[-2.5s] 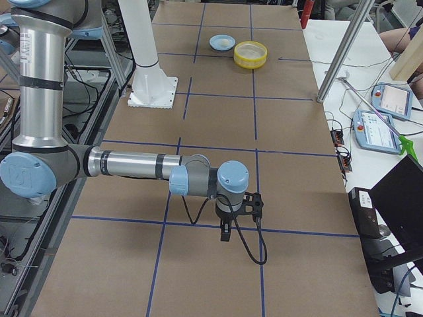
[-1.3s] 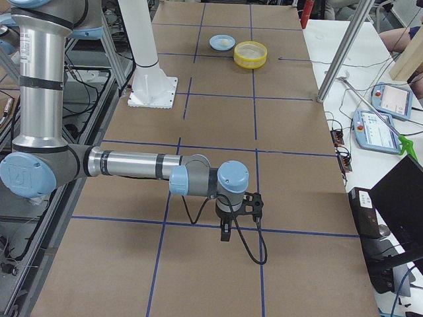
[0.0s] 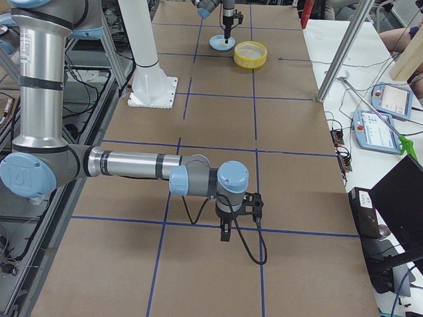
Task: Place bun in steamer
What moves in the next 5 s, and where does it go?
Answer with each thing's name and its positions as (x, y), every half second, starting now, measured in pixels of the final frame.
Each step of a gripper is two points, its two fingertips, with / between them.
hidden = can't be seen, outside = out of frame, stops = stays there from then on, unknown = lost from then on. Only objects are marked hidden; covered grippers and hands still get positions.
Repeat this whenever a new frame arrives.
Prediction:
white bun: (224, 43) (224, 43) (224, 43) (224, 42) (228, 36) (237, 38) (247, 44) (246, 50) stops
right gripper: (226, 43)/(227, 38) (225, 44)/(226, 40) (224, 45)/(225, 41) (224, 46)/(224, 42) (228, 39)/(228, 35) (237, 41)/(237, 37) (247, 46)/(247, 42) (246, 52)/(246, 48) (246, 55)/(246, 51) stops

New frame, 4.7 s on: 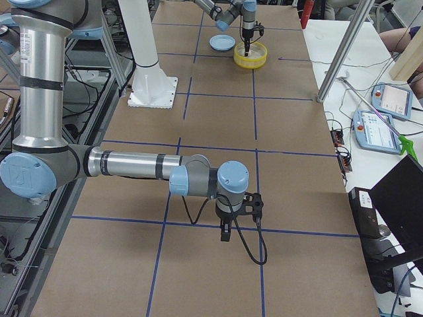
right gripper: (247, 55)/(247, 51) (248, 55)/(248, 50) (254, 46)/(254, 42) outside outside outside outside outside outside outside outside

